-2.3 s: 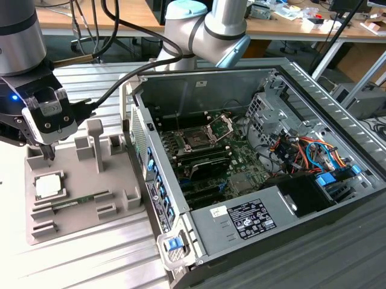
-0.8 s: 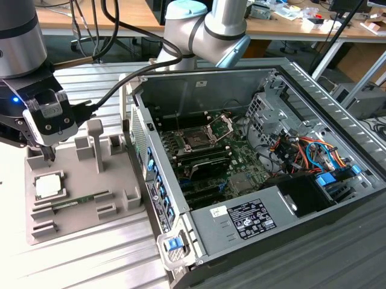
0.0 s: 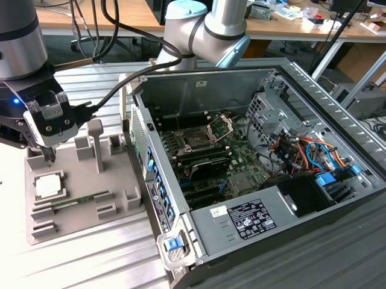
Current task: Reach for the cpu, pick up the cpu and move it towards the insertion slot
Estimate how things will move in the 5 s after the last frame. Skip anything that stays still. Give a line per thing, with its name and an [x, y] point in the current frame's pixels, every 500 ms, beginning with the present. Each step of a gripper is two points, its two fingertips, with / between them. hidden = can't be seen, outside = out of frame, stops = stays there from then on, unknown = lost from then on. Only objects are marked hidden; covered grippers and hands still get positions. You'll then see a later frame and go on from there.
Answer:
gripper: [50, 156]/[50, 157] [50, 157]/[50, 157] [50, 157]/[50, 157] [51, 158]/[50, 158] [51, 159]/[51, 159] [51, 159]/[51, 159] [52, 160]/[51, 160] [52, 160]/[51, 160] [52, 161]/[52, 161] [51, 163]/[51, 163] [51, 165]/[50, 165]

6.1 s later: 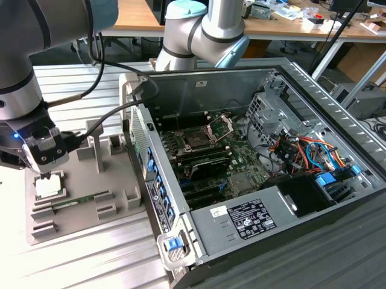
gripper: [46, 174]/[46, 174] [45, 175]/[45, 175] [45, 177]/[45, 177] [45, 180]/[45, 180] [46, 182]/[45, 182] [46, 184]/[46, 184] [46, 184]/[46, 185] [47, 184]/[45, 185] [55, 182]/[36, 187] [61, 180]/[29, 187] [61, 180]/[29, 187]

